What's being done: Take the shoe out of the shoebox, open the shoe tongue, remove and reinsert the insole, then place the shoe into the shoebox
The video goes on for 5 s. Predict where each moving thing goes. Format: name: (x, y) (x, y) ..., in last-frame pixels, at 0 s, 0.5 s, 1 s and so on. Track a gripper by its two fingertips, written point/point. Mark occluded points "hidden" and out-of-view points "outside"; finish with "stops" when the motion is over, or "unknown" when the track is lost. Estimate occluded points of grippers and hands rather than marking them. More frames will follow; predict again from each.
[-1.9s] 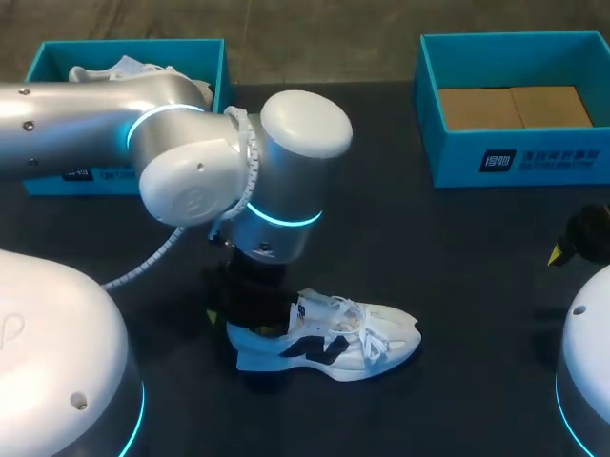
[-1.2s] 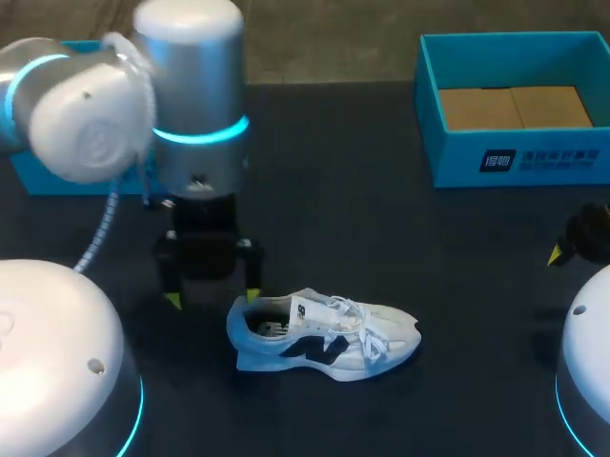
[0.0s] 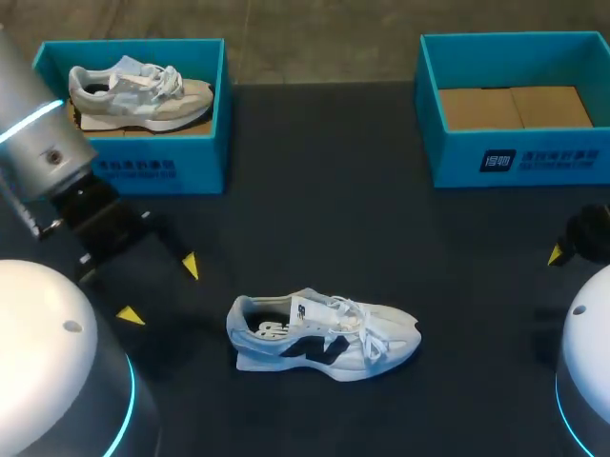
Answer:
robot's left gripper: (192, 280)/(145, 321) (185, 280)/(159, 331) (171, 293)/(163, 345) (174, 307)/(163, 358) (177, 302)/(166, 349) (183, 310)/(179, 358) (181, 310)/(177, 357) (202, 308)/(199, 354) (225, 305)/(222, 350) (242, 306)/(238, 350) (243, 305)/(239, 349)

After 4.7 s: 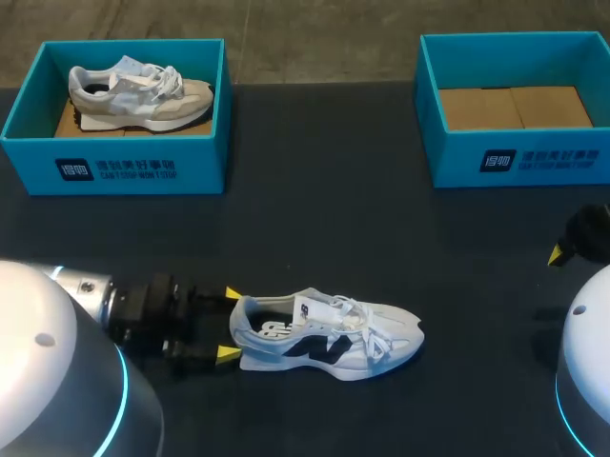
robot's left gripper: (245, 305)/(241, 349) (241, 308)/(237, 353) (241, 313)/(236, 358) (253, 313)/(248, 358) (260, 312)/(254, 357) (266, 312)/(260, 357) (273, 313)/(267, 358) (280, 314)/(275, 358) stops
robot's right gripper: (576, 319)/(555, 269) (576, 319)/(555, 269) (576, 319)/(555, 269) (576, 319)/(555, 269) (576, 319)/(555, 269) (576, 319)/(555, 269) (576, 319)/(555, 269) (576, 319)/(555, 269) (576, 319)/(555, 269) (576, 318)/(555, 267) (540, 296)/(519, 244)

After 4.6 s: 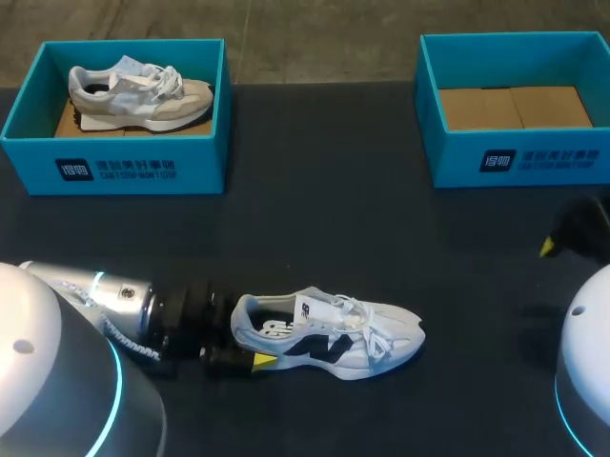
robot's right gripper: (572, 312)/(549, 261) (534, 293)/(513, 240) (496, 281)/(483, 230) (488, 277)/(478, 228) (433, 295)/(454, 251) (404, 284)/(449, 258) (376, 300)/(435, 286) (346, 302)/(405, 290) (313, 315)/(374, 306) (292, 310)/(350, 300) (287, 318)/(343, 306)

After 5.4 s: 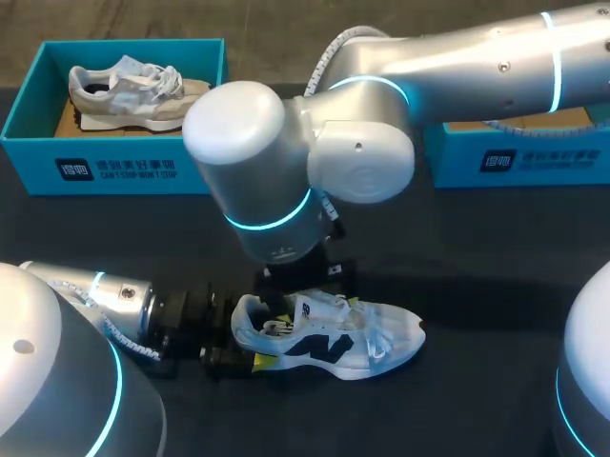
robot's right gripper: (293, 318)/(347, 305) (305, 320)/(357, 304) (310, 332)/(361, 312) (321, 324)/(367, 312) (333, 321)/(368, 318) (329, 325)/(355, 325) (328, 324)/(352, 327) (339, 322)/(350, 324) (340, 320)/(342, 320) (373, 315)/(375, 315) (400, 321)/(402, 321)

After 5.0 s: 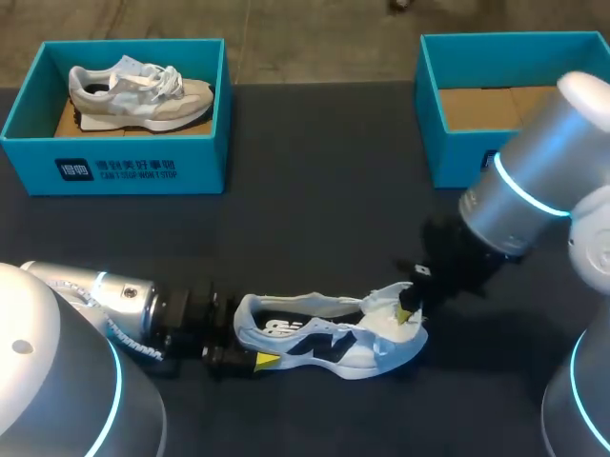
robot's right gripper: (400, 321)/(402, 321) (406, 328)/(407, 329) (401, 316)/(419, 325) (380, 302)/(427, 313) (371, 305)/(385, 300) (339, 307)/(339, 307) (316, 307)/(316, 307) (301, 324)/(301, 324) (286, 319)/(286, 319) (279, 322)/(279, 322) (286, 323)/(286, 323)

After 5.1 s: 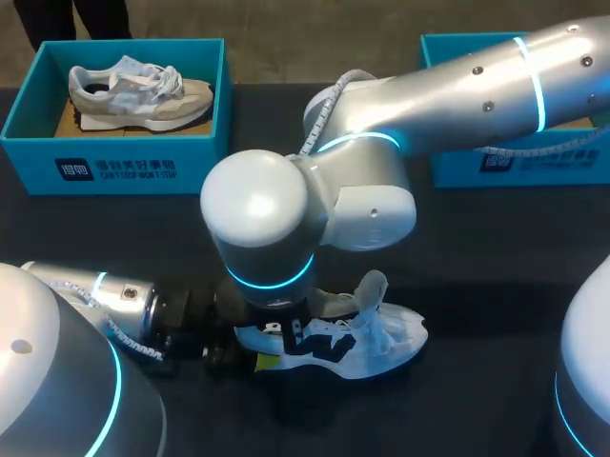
robot's right gripper: (292, 325)/(292, 325) (320, 322)/(320, 322) (324, 324)/(324, 324) (329, 331)/(329, 320) (329, 333)/(330, 317) (326, 340)/(327, 325) (321, 351)/(321, 348) (319, 351)/(320, 349) (321, 348)/(321, 345) (327, 341)/(327, 339) (327, 346)/(325, 322)

